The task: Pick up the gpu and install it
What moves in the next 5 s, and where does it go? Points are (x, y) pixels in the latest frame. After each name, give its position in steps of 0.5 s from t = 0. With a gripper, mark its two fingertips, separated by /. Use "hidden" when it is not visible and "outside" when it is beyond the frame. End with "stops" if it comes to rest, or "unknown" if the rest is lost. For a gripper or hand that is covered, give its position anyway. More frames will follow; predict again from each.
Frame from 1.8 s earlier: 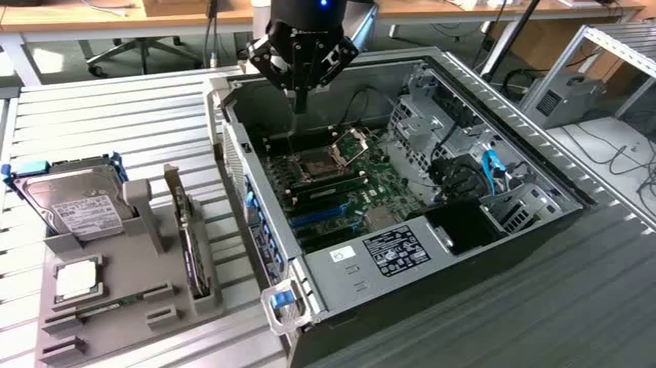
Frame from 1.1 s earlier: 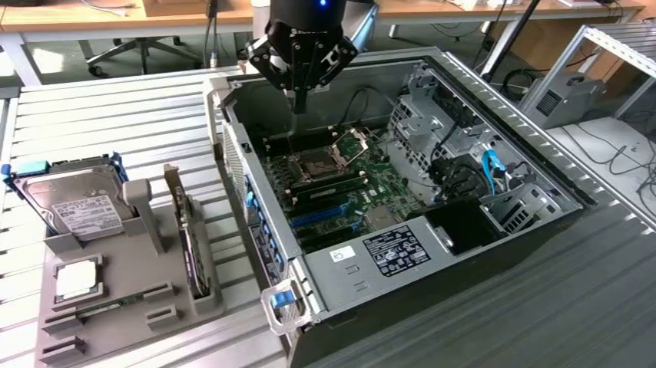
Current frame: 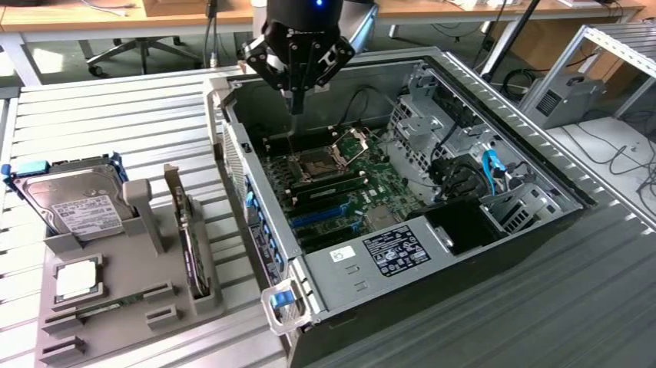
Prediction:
gripper: (295, 110)/(294, 110) (294, 110)/(293, 110) (293, 110)/(293, 110) (292, 111)/(292, 111) (289, 111)/(289, 111) (288, 111)/(288, 111) (286, 112)/(285, 112) stops

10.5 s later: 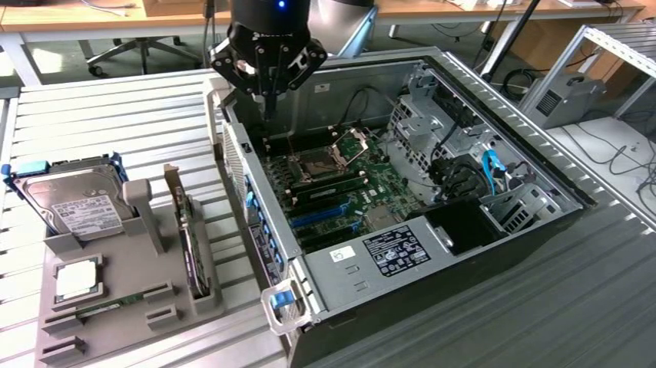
gripper: (269, 115)/(268, 115) (267, 115)/(266, 115) (265, 116)/(265, 116) (263, 116)/(262, 116) (261, 116)/(261, 116) (260, 117)/(259, 117) (259, 117)/(258, 117) (257, 117)/(257, 117) stops

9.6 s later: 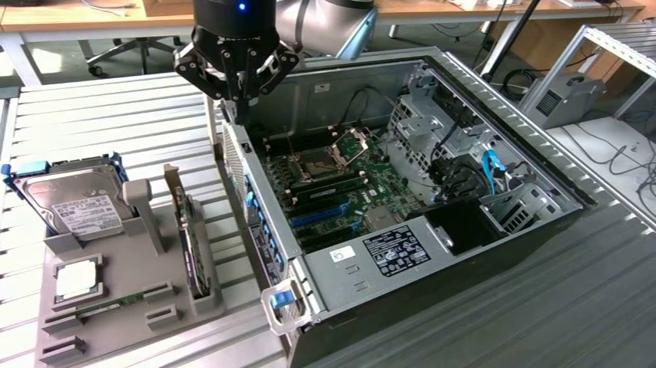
gripper: (242, 120)/(242, 120) (241, 120)/(241, 120) (240, 121)/(240, 121) (239, 121)/(238, 121) (237, 121)/(237, 121) (236, 121)/(236, 121) (235, 122)/(234, 122) (234, 122)/(233, 122) (230, 122)/(230, 123) (227, 123)/(227, 123) (224, 124)/(223, 124)

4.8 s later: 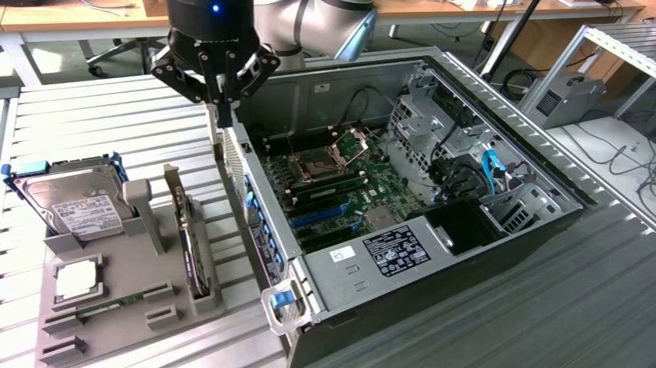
gripper: (225, 123)/(224, 124) (222, 124)/(221, 124) (219, 125)/(219, 125) (216, 125)/(216, 125) (214, 126)/(213, 126) (212, 126)/(211, 126) (209, 126)/(209, 127) (206, 127)/(205, 127) (201, 128)/(201, 128) (198, 129)/(198, 129) (196, 129)/(195, 129)

